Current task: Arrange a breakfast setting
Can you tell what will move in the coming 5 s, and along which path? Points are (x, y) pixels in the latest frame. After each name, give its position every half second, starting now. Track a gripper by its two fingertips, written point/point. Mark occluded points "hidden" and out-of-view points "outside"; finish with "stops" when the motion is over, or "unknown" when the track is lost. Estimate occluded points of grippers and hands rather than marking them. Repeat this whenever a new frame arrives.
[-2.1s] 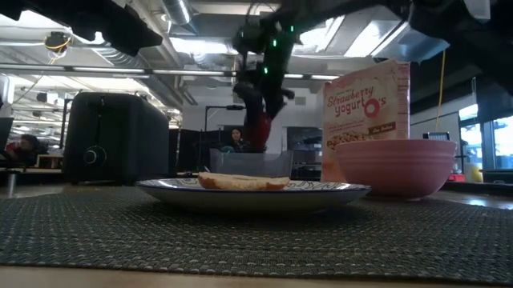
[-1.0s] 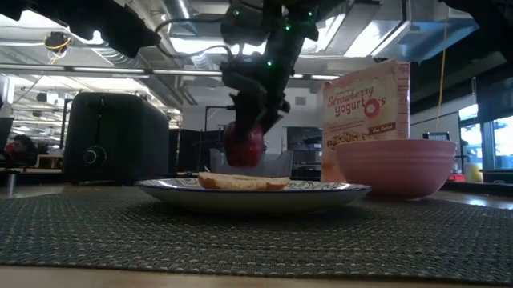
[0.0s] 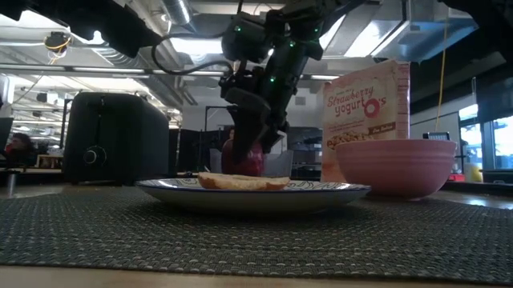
robot's right gripper: (233, 164)/(249, 165) (234, 152)/(252, 154) (279, 75)/(294, 89) (394, 51)/(409, 74) outside outside outside outside stops

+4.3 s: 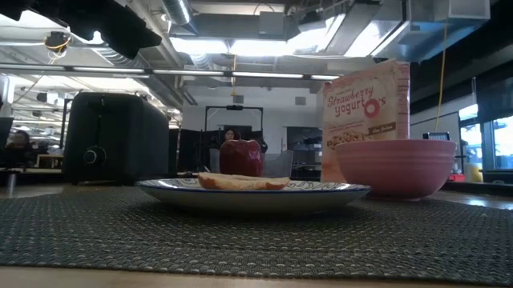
spoon with wooden handle: hidden hidden hidden hidden hidden (488, 164) (482, 190) (484, 194) (487, 196) stops
robot's left gripper: (158, 41)/(144, 28) (159, 38)/(145, 26) (160, 36)/(145, 24) (160, 35)/(146, 23) (160, 35)/(146, 23) (160, 35)/(146, 23) (162, 31)/(147, 19) (162, 31)/(147, 18) (162, 31)/(147, 18) (164, 25)/(150, 11) (163, 26)/(149, 13)

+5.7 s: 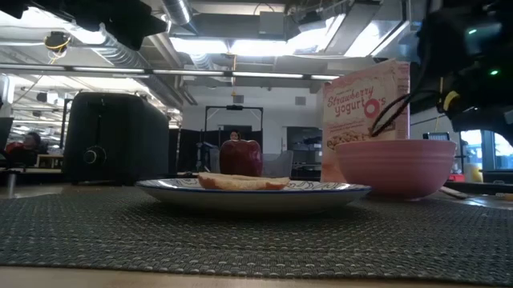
pink bowl: (396, 168) (396, 168) (396, 168) (410, 161) (398, 168) stops
robot's left gripper: (163, 27)/(149, 14) (163, 27)/(149, 14) (163, 29)/(149, 16) (163, 29)/(148, 17) (163, 28)/(149, 15) (163, 28)/(149, 15) (164, 14)/outside outside (131, 23)/(115, 9) (134, 49)/(120, 38) (141, 76)/(135, 70)
robot's right gripper: outside outside (495, 177)/(497, 176) (511, 201)/(511, 201) (505, 198)/(507, 198) (498, 198)/(500, 198) (443, 125)/(445, 126) (353, 74)/(353, 75) (375, 41)/(374, 42) (392, 57)/(391, 59) (394, 69)/(393, 71)

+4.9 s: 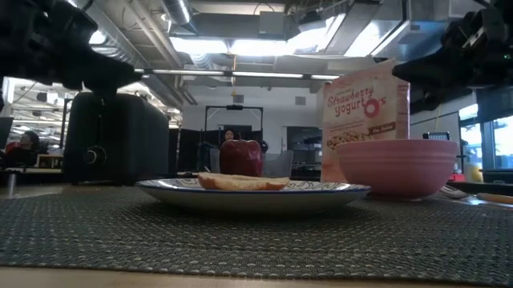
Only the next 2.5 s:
robot's left gripper: (140, 72)/(132, 65) (142, 75)/(139, 71) (140, 82)/(139, 80) (138, 80)/(136, 78) stops
robot's right gripper: (393, 72)/(392, 73) (395, 85)/(395, 87) (396, 96)/(396, 97) stops

